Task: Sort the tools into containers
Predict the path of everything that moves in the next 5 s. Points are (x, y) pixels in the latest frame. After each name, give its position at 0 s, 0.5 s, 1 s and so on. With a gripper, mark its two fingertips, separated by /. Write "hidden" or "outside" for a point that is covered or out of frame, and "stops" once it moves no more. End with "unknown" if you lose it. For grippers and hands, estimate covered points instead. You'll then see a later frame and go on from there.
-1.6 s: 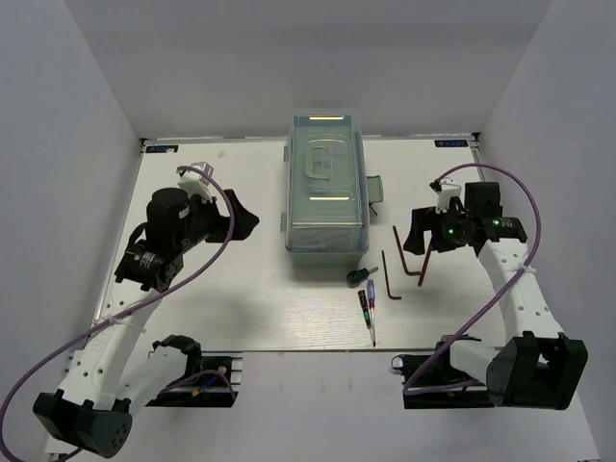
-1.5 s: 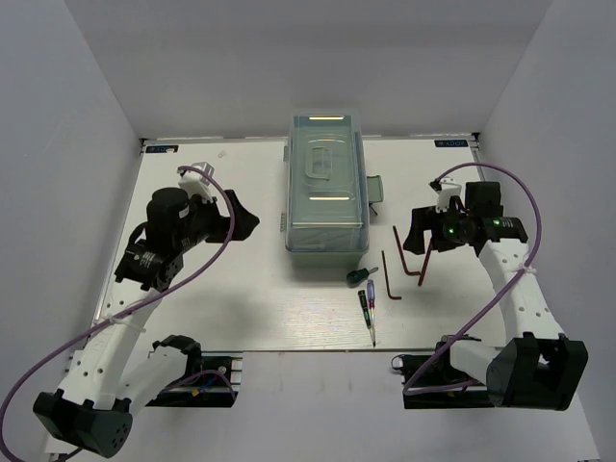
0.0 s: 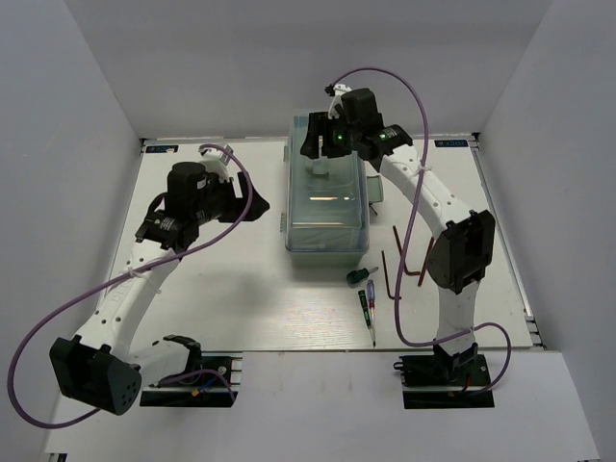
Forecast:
robot's left gripper: (244, 204)/(268, 205) (245, 204)/(268, 205) (249, 194)/(273, 196) (266, 172)/(288, 175) (278, 164)/(298, 168) (291, 163)/(311, 167) (299, 160)/(316, 163) (300, 161)/(317, 164) (307, 167)/(324, 171) (308, 168)/(325, 172) (314, 166)/(330, 168)
robot's right gripper: (301, 151)/(321, 149) (295, 162)/(314, 162) (295, 159)/(312, 162) (291, 159)/(305, 163) (292, 156)/(305, 162) (294, 155)/(306, 162) (302, 152)/(312, 159) (303, 153)/(313, 161) (303, 152)/(313, 160) stops

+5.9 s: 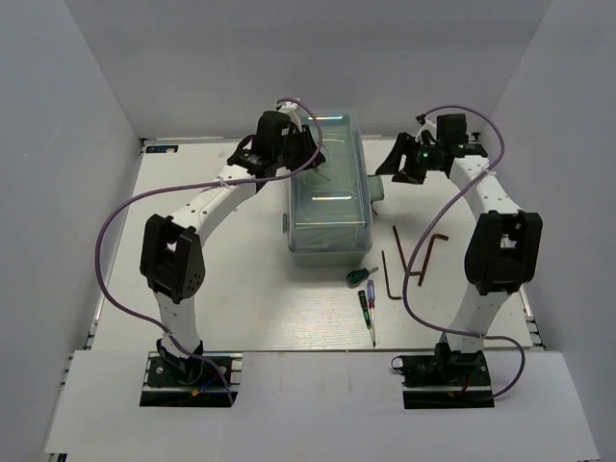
green toolbox with clear lid: (330, 189) (328, 187) (326, 187) (322, 186) (310, 185) (297, 185) (288, 188) stops
large brown hex key: (430, 256) (430, 256) (430, 256) (430, 256) (430, 256) (430, 256) (430, 256) (430, 256) (430, 256) (433, 257) (415, 250)
robot's left gripper: (317, 160)/(324, 160) (319, 159)/(325, 158) (321, 157)/(326, 157) (298, 149)/(303, 147) (241, 156)/(244, 155) (200, 170)/(224, 158) (170, 158)/(194, 145) (246, 154)/(255, 154) (302, 233)/(318, 242) (297, 249)/(315, 258) (306, 265)/(324, 275)
robot's right gripper: (376, 173)/(391, 179) (373, 187)/(387, 193) (374, 190)/(374, 190) (377, 190)/(378, 191) (382, 190)/(383, 191) (382, 186)/(388, 193) (386, 185)/(394, 193) (426, 215)/(441, 214) (426, 250)/(441, 251) (433, 250)/(433, 250) (420, 187)/(420, 187)

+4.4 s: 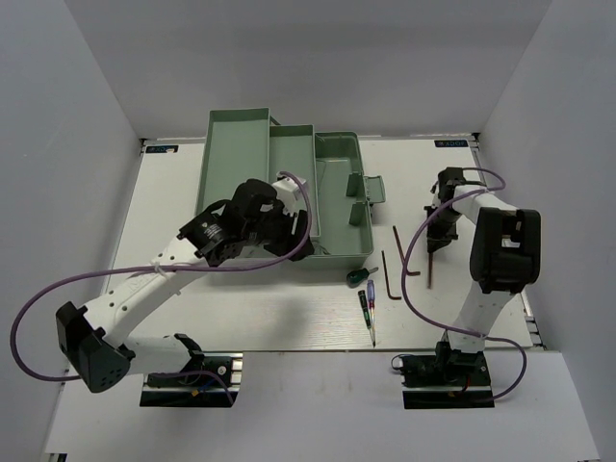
large brown hex key: (432, 258) (425, 252) (387, 242) (349, 232) (332, 227) stops
medium brown hex key: (403, 254) (403, 254) (403, 254) (403, 254) (403, 254) (404, 252) (411, 249) (368, 182) (342, 215) (338, 220) (338, 218)
robot's left gripper: (295, 241)/(313, 250) (305, 261)/(322, 271) (315, 271)/(332, 281) (323, 275)/(341, 285) (337, 282)/(348, 289) (341, 280)/(358, 291) (357, 279)/(373, 291) (367, 285)/(383, 297) (380, 280)/(394, 290) (390, 279)/(401, 285) (384, 283)/(394, 287)
robot's right gripper: (431, 250)/(433, 250) (428, 222)/(428, 222) (350, 167)/(350, 167) (344, 185)/(354, 184) (410, 247)/(417, 245) (401, 266)/(413, 263) (413, 261)/(413, 261) (376, 183)/(376, 183) (345, 196)/(355, 196) (432, 199)/(443, 201) (446, 211)/(457, 215)

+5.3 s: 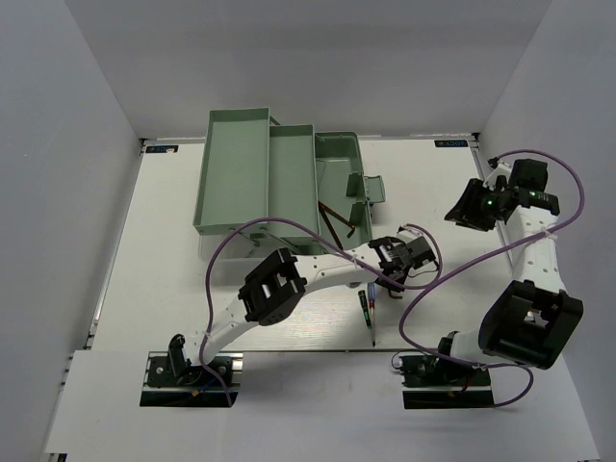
small brown hex key: (389, 278) (389, 278) (390, 277) (395, 271) (371, 226) (348, 216) (346, 227) stops
robot's left gripper: (385, 282)/(392, 285) (383, 285)/(384, 285) (385, 285)/(385, 285) (392, 278)/(393, 279) (384, 233)/(385, 233) (345, 197)/(346, 197) (332, 195)/(352, 198) (310, 209)/(332, 211) (302, 223)/(324, 223) stops
robot's right gripper: (447, 218)/(456, 222) (448, 217)/(457, 222) (448, 219)/(457, 224) (448, 221)/(457, 227) (449, 226)/(454, 229) (435, 230)/(444, 232) (404, 241)/(415, 242) (377, 215)/(389, 219) (374, 206)/(386, 214) (370, 197)/(380, 206) (362, 200)/(373, 205)

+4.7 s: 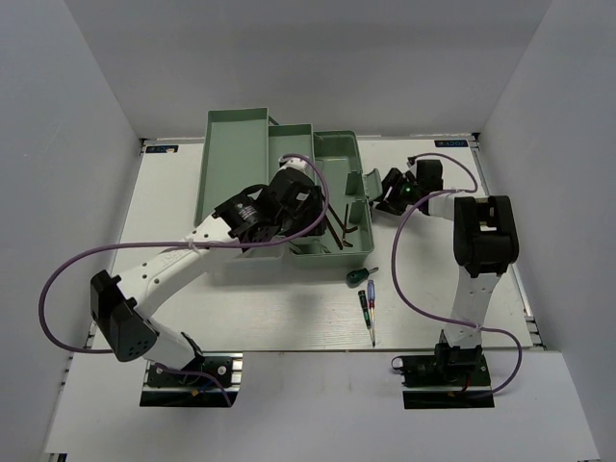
stubby green screwdriver: (371, 202) (371, 202) (379, 202) (394, 211) (399, 212) (398, 183) (368, 149) (310, 184) (274, 210) (269, 216) (269, 216)
robot's left gripper: (303, 225)/(324, 225) (303, 226)/(325, 226) (304, 226)/(325, 226) (305, 228)/(326, 228) (301, 230)/(322, 230) (306, 232)/(312, 232) (282, 230)/(303, 234) (291, 258)/(313, 265) (334, 282)/(346, 291) (343, 277)/(360, 294) (351, 272)/(367, 290)
robot's right gripper: (366, 198)/(376, 206) (364, 201)/(372, 204) (377, 200)/(383, 201) (396, 216)/(402, 217) (396, 213)/(408, 214) (397, 207)/(406, 207) (336, 143)/(341, 140) (289, 189)/(298, 186) (362, 175)/(365, 173) (402, 233)/(408, 230) (405, 239)/(411, 236)

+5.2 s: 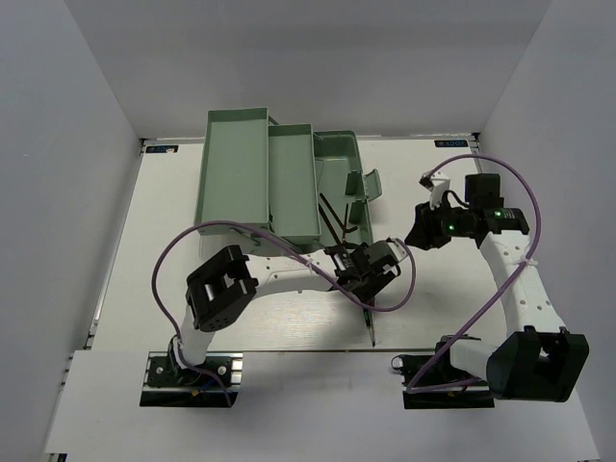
thin black-green screwdriver: (366, 314) (366, 314) (361, 315) (349, 321) (341, 325) stops
blue-handled screwdriver: (372, 309) (372, 309) (373, 309) (373, 309) (373, 309) (373, 309) (373, 309) (373, 309) (373, 309) (375, 310) (384, 313)
robot's left gripper: (352, 272)/(366, 290) (353, 271)/(366, 287) (357, 274)/(366, 286) (358, 276)/(366, 285) (367, 244)/(377, 253) (326, 193)/(339, 197) (299, 196)/(311, 199) (291, 185)/(315, 190) (280, 222)/(301, 228) (292, 261)/(316, 269) (311, 316)/(335, 329)
robot's right gripper: (406, 240)/(412, 237) (408, 245)/(414, 242) (408, 246)/(415, 243) (408, 248)/(414, 245) (409, 255)/(416, 252) (408, 263)/(412, 260) (398, 274)/(403, 271) (387, 284)/(397, 279) (374, 300)/(387, 296) (369, 290)/(378, 288) (374, 298)/(378, 297)

